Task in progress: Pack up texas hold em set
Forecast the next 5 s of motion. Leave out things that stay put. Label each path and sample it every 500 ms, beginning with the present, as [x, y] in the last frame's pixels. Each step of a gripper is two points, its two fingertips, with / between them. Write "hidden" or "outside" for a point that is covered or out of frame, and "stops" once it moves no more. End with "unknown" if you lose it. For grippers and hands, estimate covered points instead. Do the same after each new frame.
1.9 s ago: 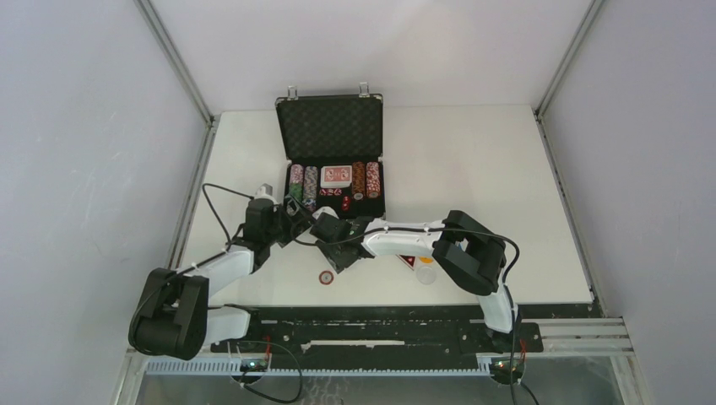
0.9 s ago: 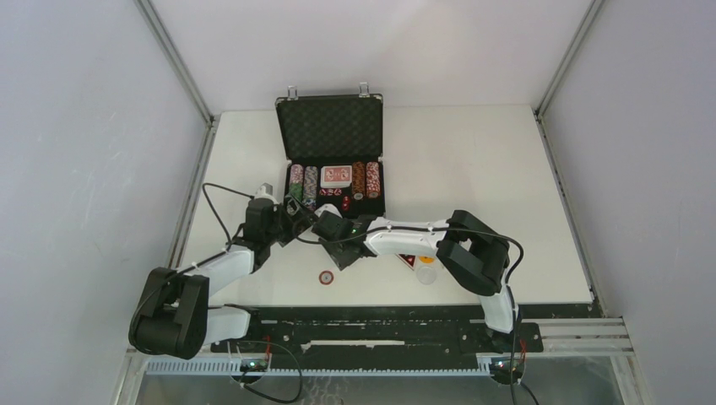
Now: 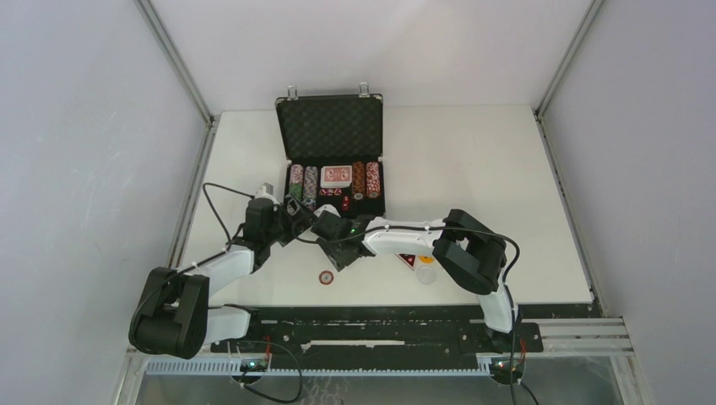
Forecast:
robot's left gripper: [302, 229]/[319, 215] [302, 229]/[320, 215] [302, 229]/[320, 216] [304, 228]/[322, 216] [310, 219]/[332, 209] [313, 215]/[334, 206] [314, 215]/[335, 206] [313, 216]/[335, 206] [309, 205]/[330, 195] [296, 198]/[316, 186] [295, 199]/[316, 186]
robot's right gripper: [340, 262]/[351, 254] [342, 261]/[350, 254] [344, 258]/[351, 253] [367, 241]/[386, 231] [423, 233]/[451, 229] [431, 236]/[458, 233] [435, 243]/[456, 241] [437, 239]/[457, 237] [395, 189]/[416, 185] [335, 192]/[346, 187] [338, 202]/[350, 196]

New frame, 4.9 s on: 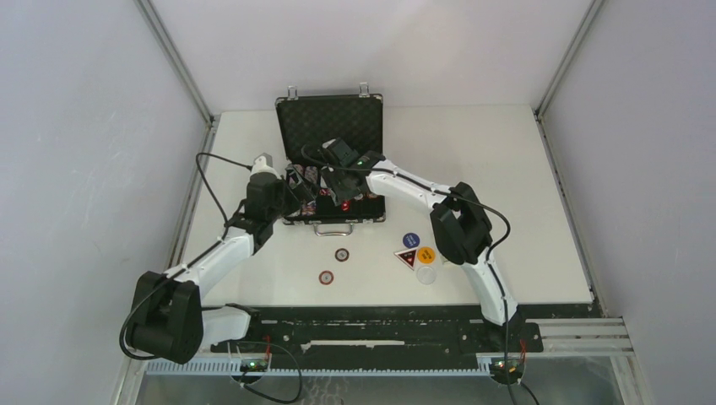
red die: [346, 206] [346, 206] hidden hidden hidden hidden hidden hidden [323, 207] stops
robot's right gripper: [337, 200]/[349, 194] [337, 209]/[349, 202] [336, 210]/[348, 204] [340, 208]/[345, 205] [340, 205]/[344, 202] [341, 192]/[345, 190] [341, 176]/[346, 174] [340, 184]/[349, 180] [339, 189]/[351, 183] [336, 201]/[346, 195] [337, 202]/[347, 196]

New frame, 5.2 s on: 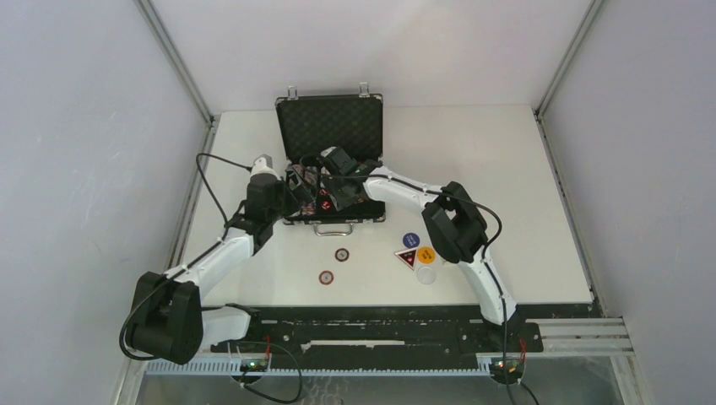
robot's right gripper: [339, 204]/[349, 199] [341, 204]/[350, 199] [337, 202]/[346, 197] [336, 204]/[346, 199] [338, 203]/[348, 197] [338, 205]/[347, 200] [342, 204]/[346, 202] [343, 201]/[346, 200] [344, 191]/[347, 189] stops

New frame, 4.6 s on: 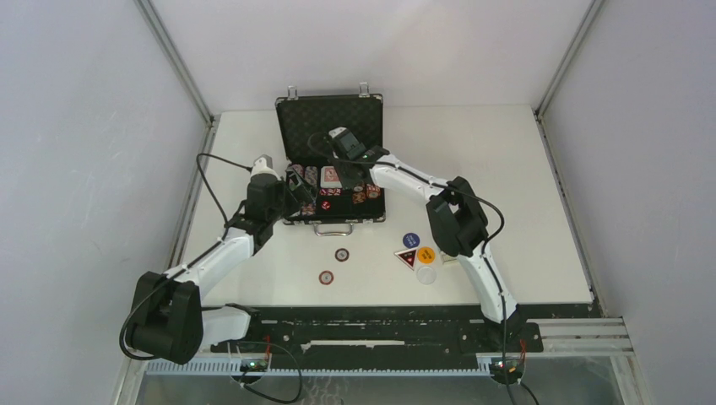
robot's left gripper: [294, 201]/[315, 188] [294, 201]/[315, 188] [294, 201]/[315, 188] [294, 201]/[315, 188] [292, 202]/[314, 190] [290, 203]/[312, 190] [289, 204]/[308, 192] [281, 205]/[300, 191] stops
robot's right gripper: [345, 183]/[348, 182] [344, 188]/[347, 187] [338, 194]/[350, 188] [336, 189]/[349, 183] [323, 201]/[331, 196] [320, 203]/[331, 197] [321, 208]/[331, 202] [322, 211]/[331, 206] [326, 208]/[330, 206] [325, 200]/[328, 199] [335, 187]/[338, 185]

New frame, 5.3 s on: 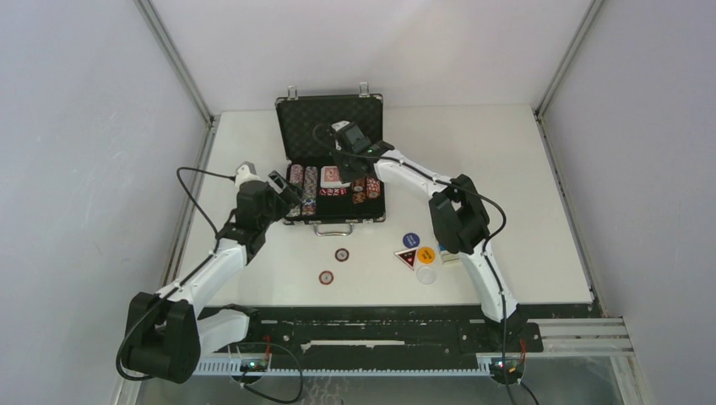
blue card box: [450, 246] [450, 246] [450, 246] [450, 246] [450, 246] [452, 247] [447, 245] [429, 236] [403, 237] [397, 235] [395, 237]
robot's left gripper: [282, 203]/[300, 189] [284, 205]/[302, 191] [287, 203]/[306, 189] [306, 206]/[329, 198] [311, 209]/[334, 201] [312, 209]/[335, 201] [312, 209]/[335, 202] [332, 197]/[353, 191] [371, 216]/[388, 213] [384, 226]/[397, 225] [394, 229]/[396, 230]
robot's right gripper: [341, 179]/[345, 177] [338, 177]/[348, 173] [365, 184]/[379, 180] [409, 212]/[438, 209] [429, 230]/[457, 228] [438, 238]/[466, 238] [436, 241]/[457, 239] [416, 231]/[436, 224] [390, 234]/[408, 220] [388, 236]/[405, 221] [386, 239]/[402, 225]

